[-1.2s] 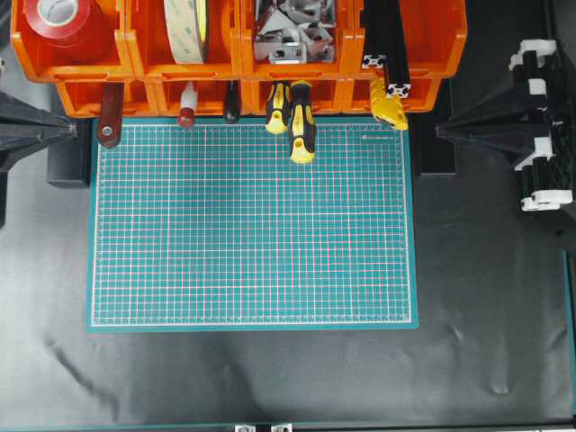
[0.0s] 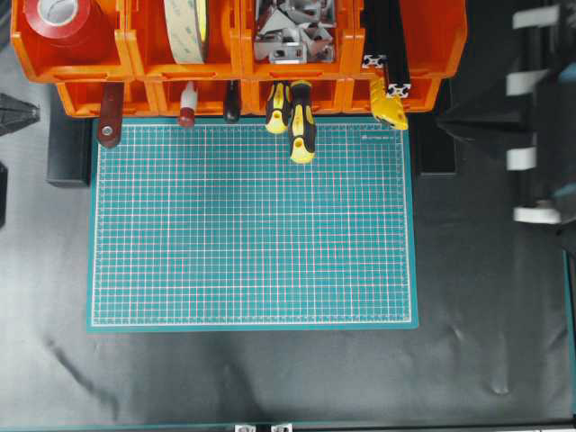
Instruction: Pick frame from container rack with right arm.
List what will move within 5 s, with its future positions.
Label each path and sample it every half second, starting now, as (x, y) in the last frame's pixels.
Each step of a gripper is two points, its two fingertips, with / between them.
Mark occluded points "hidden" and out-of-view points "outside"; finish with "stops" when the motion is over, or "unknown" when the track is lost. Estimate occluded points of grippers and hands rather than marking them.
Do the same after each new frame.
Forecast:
black aluminum extrusion frame: (394, 41) (394, 41) (394, 41) (394, 41) (393, 41) (404, 42) (401, 106) (359, 212) (306, 260) (282, 239) (267, 232)
robot's left gripper: (13, 95)/(12, 103) (16, 96)/(15, 104) (17, 97)/(17, 105) (17, 97)/(17, 105) (17, 97)/(17, 105) (17, 97)/(16, 105) (17, 96)/(16, 104) outside outside outside outside
robot's right gripper: (436, 131)/(436, 117) (435, 106)/(439, 93) (408, 147)/(425, 78) (385, 121)/(398, 56) (384, 109)/(391, 70) (400, 105)/(407, 78) (423, 163)/(432, 142) (365, 308)/(363, 299) (332, 321)/(322, 313) (303, 271)/(290, 260) (287, 270)/(273, 260)

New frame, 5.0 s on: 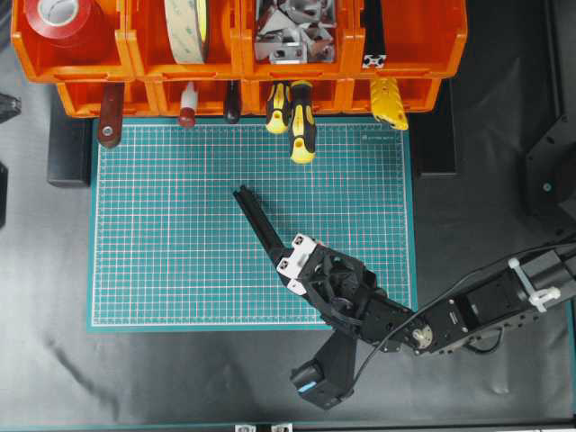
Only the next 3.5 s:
black aluminum extrusion frame: (267, 232) (268, 233) (271, 235) (275, 237) stops
robot's right gripper: (287, 270)/(273, 260) (291, 274)/(277, 262) (305, 290)/(272, 257) (313, 295)/(282, 256) (318, 304)/(294, 254) (331, 298)/(321, 231) (392, 257)/(381, 180) (478, 208)/(463, 129)

